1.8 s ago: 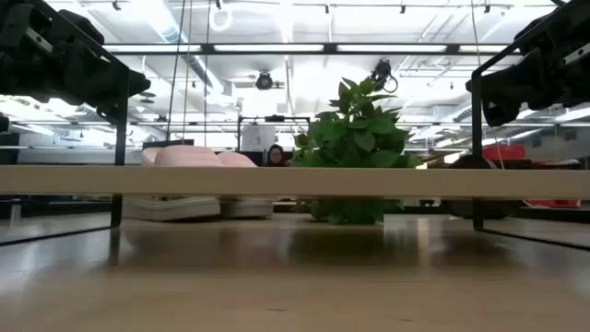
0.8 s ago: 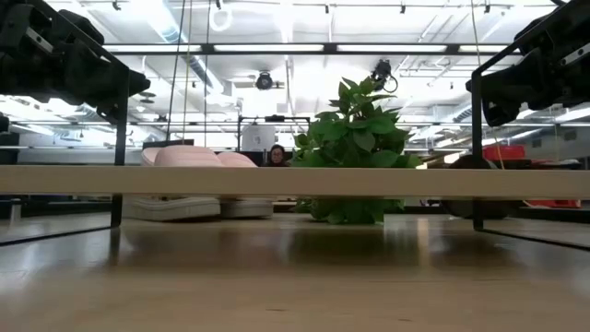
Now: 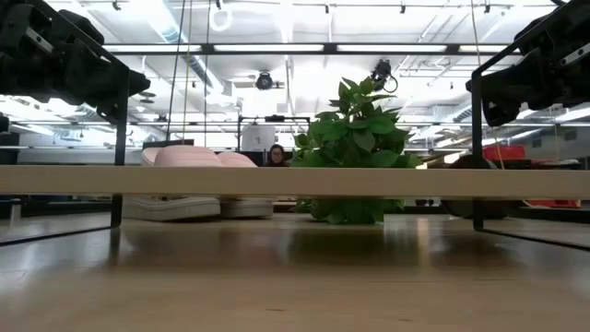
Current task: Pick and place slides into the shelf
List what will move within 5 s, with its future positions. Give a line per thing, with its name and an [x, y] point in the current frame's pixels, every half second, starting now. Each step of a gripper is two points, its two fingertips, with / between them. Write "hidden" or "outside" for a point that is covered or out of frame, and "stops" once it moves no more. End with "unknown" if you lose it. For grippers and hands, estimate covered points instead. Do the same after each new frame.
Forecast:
robot's left gripper: [156, 88]/[153, 84] [157, 88]/[153, 84] [157, 88]/[153, 84] [156, 88]/[153, 84] [157, 88]/[153, 84] [157, 88]/[153, 84] [156, 88]/[153, 84] [157, 88]/[153, 84] [157, 88]/[153, 84] [157, 84]/[153, 80] [162, 27]/[161, 24]
robot's right gripper: [467, 86]/[466, 87] [467, 86]/[466, 87] [467, 86]/[466, 87] [467, 86]/[466, 87] [467, 86]/[466, 87] [467, 86]/[466, 87] [467, 86]/[466, 87] [467, 86]/[466, 87] [467, 86]/[466, 87] [467, 60]/[466, 61] [467, 18]/[466, 19]

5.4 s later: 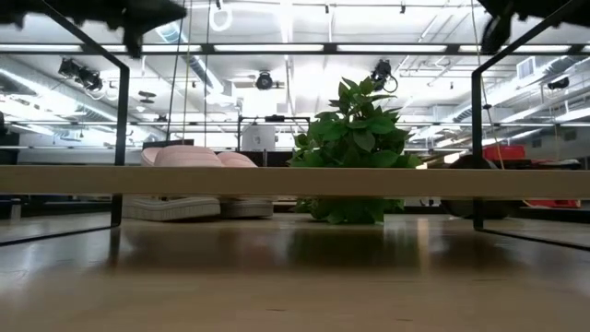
robot's left gripper: [195, 11]/[195, 10] outside outside [208, 7]/[210, 4] [205, 76]/[213, 66] [198, 120]/[209, 104] [199, 128]/[210, 114] [208, 131]/[219, 118] [208, 146]/[219, 134] [210, 146]/[220, 135] [209, 148]/[219, 139]
robot's right gripper: outside outside outside outside outside outside/[367, 4] outside/[367, 5] outside/[367, 5] outside/[368, 8] stops

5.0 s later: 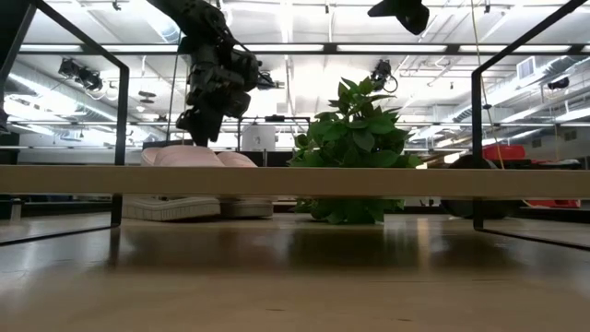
pink slide sandal: [183, 171] [183, 171] [187, 158] [197, 125] [206, 92] [206, 37] [183, 25] [154, 24] [128, 36] [105, 68] [83, 101]
robot's left gripper: [209, 148]/[219, 139] [204, 151]/[214, 142] [192, 162]/[198, 155] [184, 139]/[184, 138] [204, 74]/[204, 73] [198, 15]/[197, 13] outside outside outside [66, 8]/[63, 4] [48, 88]/[45, 84]
robot's right gripper: outside/[369, 11] outside/[370, 12] outside/[370, 14] outside/[370, 15] outside/[370, 15] outside/[370, 15] outside outside outside outside outside

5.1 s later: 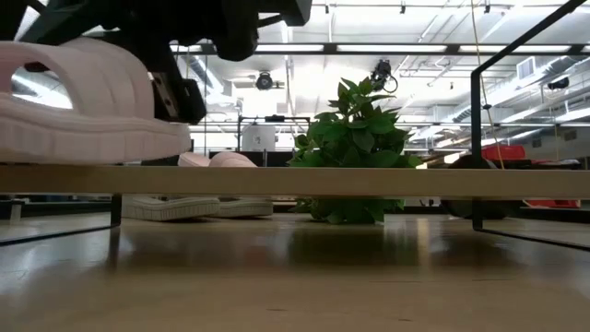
robot's left gripper: [54, 89]/[50, 85] [65, 98]/[60, 92] [71, 102]/[68, 98] [62, 100]/[59, 97] [89, 129]/[60, 97] [96, 134]/[62, 93] [131, 124]/[114, 96] [231, 99]/[232, 88] [245, 109]/[252, 102] [247, 130]/[259, 124] [241, 149]/[255, 144]
robot's right gripper: outside outside outside outside outside outside outside outside [353, 6]/[353, 6] [347, 25]/[347, 25] [347, 29]/[346, 29]

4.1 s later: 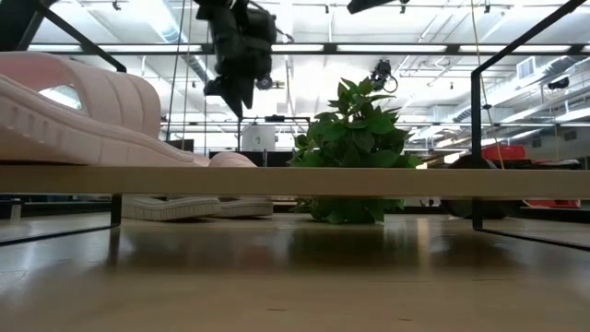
pink slide sandal: [220, 173] [220, 173] [220, 173] [220, 173] [220, 173] [220, 173] [220, 173] [222, 173] [222, 168] [218, 142] [229, 99]
robot's left gripper: [245, 114]/[254, 107] [247, 137]/[259, 131] [241, 148]/[255, 144] [238, 149]/[251, 144] [236, 150]/[251, 145] [238, 151]/[253, 145] [242, 150]/[257, 144] [244, 161]/[258, 155] [251, 158]/[252, 157] [229, 129]/[229, 128] [241, 80]/[241, 79]
robot's right gripper: [351, 12]/[351, 12] [346, 27]/[346, 27] [347, 29]/[347, 29] [346, 35]/[346, 35] [346, 38]/[346, 37] [346, 37]/[346, 37] [346, 37]/[346, 37] [346, 38]/[346, 38] [346, 37]/[346, 37] [346, 31]/[346, 31] [348, 15]/[348, 15]

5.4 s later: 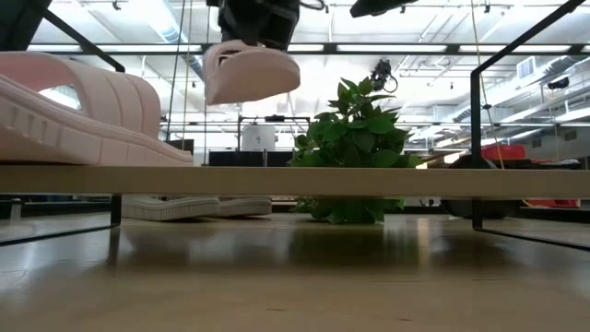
pink slide sandal: [250, 73] [230, 32] [274, 18] [224, 46] [216, 55] [207, 65] [177, 67] [166, 77] [182, 96] [165, 96] [162, 101]
robot's left gripper: [255, 51]/[255, 49] [241, 12]/[240, 9] outside [259, 29]/[259, 26] [275, 69]/[275, 66] [257, 55]/[257, 50] [250, 50]/[250, 46] [246, 65]/[246, 62] [251, 78]/[251, 74] [244, 80]/[244, 74] [239, 92]/[238, 82]
robot's right gripper: [355, 14]/[355, 14] outside outside outside outside outside outside outside outside stops

